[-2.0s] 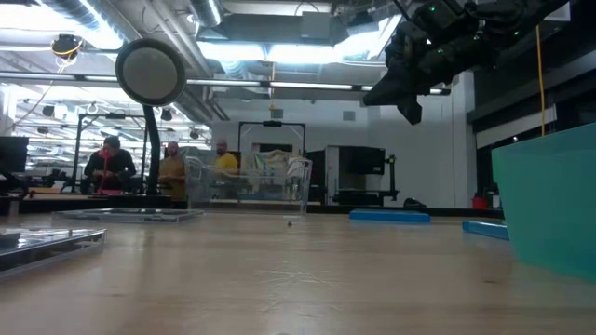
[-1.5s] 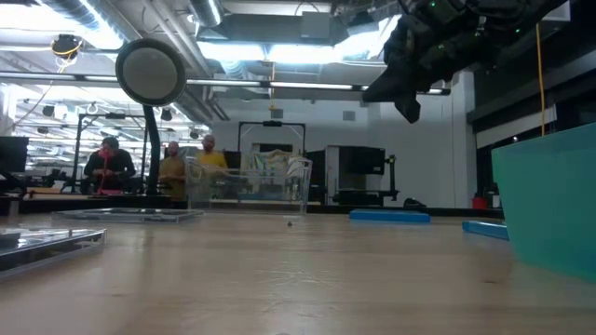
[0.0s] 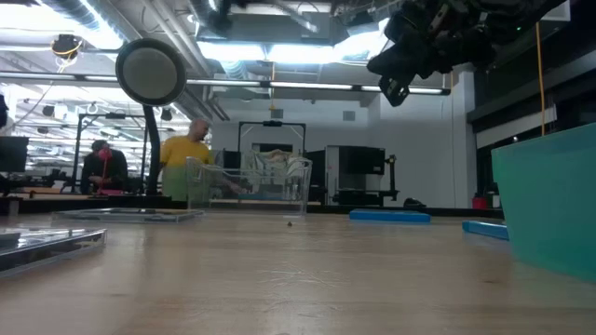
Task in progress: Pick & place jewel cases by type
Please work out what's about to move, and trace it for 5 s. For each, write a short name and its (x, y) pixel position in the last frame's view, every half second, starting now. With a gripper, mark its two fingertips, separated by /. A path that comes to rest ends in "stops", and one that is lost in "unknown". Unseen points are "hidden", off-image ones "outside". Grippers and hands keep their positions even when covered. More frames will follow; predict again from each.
clear jewel case: (291, 11) (278, 80) (276, 116) (277, 143) (293, 154) (309, 163) (309, 168) (305, 179) (302, 187) (292, 207) (290, 211)
clear plastic bin: (249, 186) (249, 186) (249, 186) (249, 186) (261, 187) (275, 187) stops
robot's left gripper: (277, 3)/(277, 3) (273, 82)/(273, 81) (274, 127)/(275, 126) (268, 133)/(269, 133) (291, 152)/(291, 152) (303, 157)/(304, 157) (302, 159)/(305, 156) (295, 168)/(303, 162) (283, 170)/(293, 164) (280, 133)/(290, 129) (304, 72)/(313, 64)
robot's right gripper: (370, 66)/(369, 69) (371, 65)/(370, 68) (370, 67)/(369, 70) (371, 68)/(370, 71) (371, 70)/(369, 72) (371, 72)/(370, 74) (374, 80)/(372, 82) (374, 81)/(373, 83) (376, 84)/(375, 86) stops

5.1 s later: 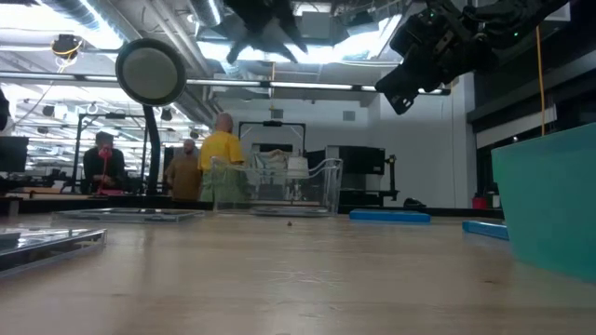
clear jewel case with black tray: (130, 215) (130, 215) (130, 215) (130, 215) (130, 215) (143, 215) (216, 219) (223, 219) stops
robot's left gripper: (299, 61)/(307, 54) (175, 82)/(175, 82) (68, 150)/(68, 150) (66, 175)/(66, 175) (97, 189)/(97, 189) (128, 216)/(128, 216) (200, 214)/(200, 214) (230, 162)/(231, 162) (179, 163)/(183, 161) (170, 167)/(187, 161) (165, 177)/(185, 170)
robot's right gripper: (378, 87)/(376, 89) (370, 94)/(369, 95) (354, 141)/(354, 142) (344, 160)/(343, 162) (340, 155)/(339, 156) (341, 153)/(340, 154) (341, 153)/(340, 154) (344, 157)/(344, 159) (350, 188)/(350, 188) (317, 223)/(317, 223) (306, 222)/(306, 222)

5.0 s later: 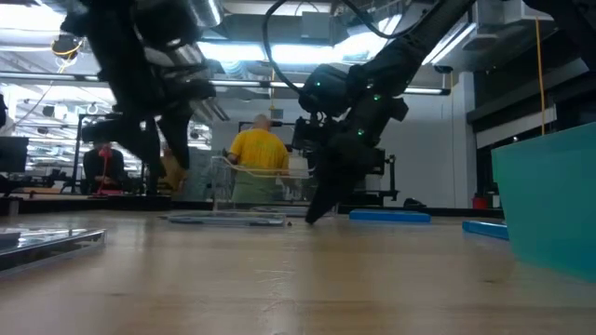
clear jewel case with black tray: (223, 219) (223, 219) (223, 219) (238, 218) (238, 214) (238, 207) (239, 203) (239, 202) (213, 180) (153, 195) (122, 212)
robot's left gripper: (165, 177)/(185, 170) (154, 213)/(175, 202) (166, 225)/(188, 214) (196, 218)/(215, 205) (202, 202)/(220, 191) (201, 192)/(218, 182) (205, 182)/(222, 173) (205, 182)/(227, 170) (283, 83)/(295, 56) (290, 98)/(303, 70) (215, 167)/(232, 157)

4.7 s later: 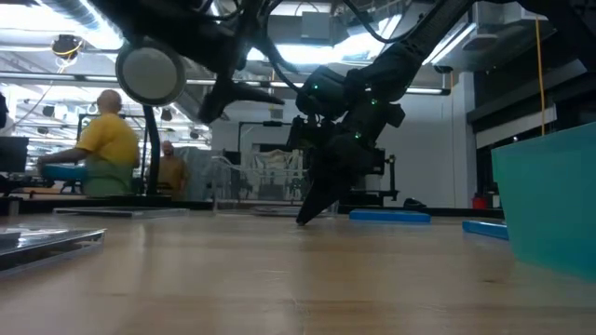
clear jewel case with black tray: (122, 212) (122, 212) (122, 212) (128, 213) (149, 214) (157, 214) (199, 217) (205, 217) (205, 217) (215, 219) (245, 220)
robot's left gripper: (285, 104)/(298, 78) (181, 178)/(185, 178) (111, 182)/(112, 182) (124, 219)/(125, 219) (227, 160)/(227, 160) (144, 197)/(144, 197) (187, 212)/(187, 212) (229, 160)/(229, 160) (170, 185)/(170, 185) (162, 218)/(162, 218) (190, 222)/(190, 222)
robot's right gripper: (301, 229)/(301, 229) (302, 229)/(302, 229) (302, 229)/(302, 229) (303, 230)/(303, 230) (305, 231)/(305, 231) (305, 231)/(305, 231) (305, 230)/(305, 230) (305, 229)/(305, 230) (306, 230)/(306, 230) (311, 234)/(311, 234) (327, 240)/(327, 240)

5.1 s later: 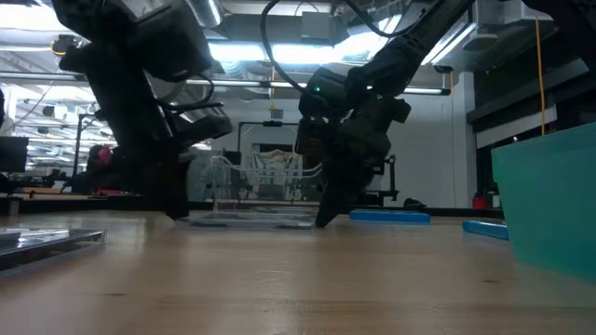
clear jewel case with black tray: (249, 221) (250, 221) (252, 221) (253, 221) (257, 221) (260, 206) (263, 188) (266, 166) (267, 171) (289, 168) (298, 166)
robot's left gripper: (183, 223)/(184, 223) (182, 186)/(184, 185) (185, 189)/(210, 175) (197, 230)/(227, 215) (208, 221)/(238, 203) (218, 194)/(245, 175) (244, 149)/(267, 124) (271, 151)/(293, 122) (273, 152)/(294, 123) (274, 150)/(295, 122) (299, 144)/(317, 113)
robot's right gripper: (327, 240)/(326, 240) (327, 241)/(327, 241) (327, 241)/(327, 241) (325, 240)/(325, 241) (323, 238)/(323, 238) (322, 238)/(322, 238) (322, 238)/(322, 238) (314, 236)/(314, 236) stops

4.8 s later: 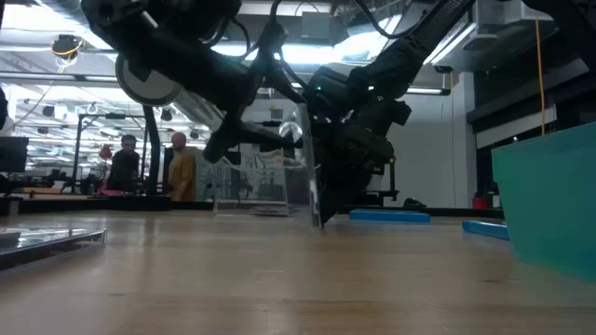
clear jewel case with black tray: (302, 167) (292, 166) (287, 166) (286, 166) (285, 166) (284, 166) (276, 170) (265, 174) (254, 179) (254, 181) (259, 182)
robot's left gripper: (298, 146)/(316, 115) (294, 124)/(310, 94) (284, 126)/(294, 110) (277, 134)/(291, 115) (275, 138)/(292, 114) (280, 131)/(296, 107) (271, 139)/(288, 115) (247, 136)/(266, 115) (223, 155)/(243, 139) (223, 155)/(232, 148) (238, 148)/(243, 144)
robot's right gripper: (315, 236)/(315, 236) (315, 235)/(315, 235) (313, 234)/(313, 234) (314, 235)/(314, 235) (314, 235)/(314, 236) (311, 238)/(311, 238) (310, 237)/(310, 238) (306, 234)/(306, 234) stops

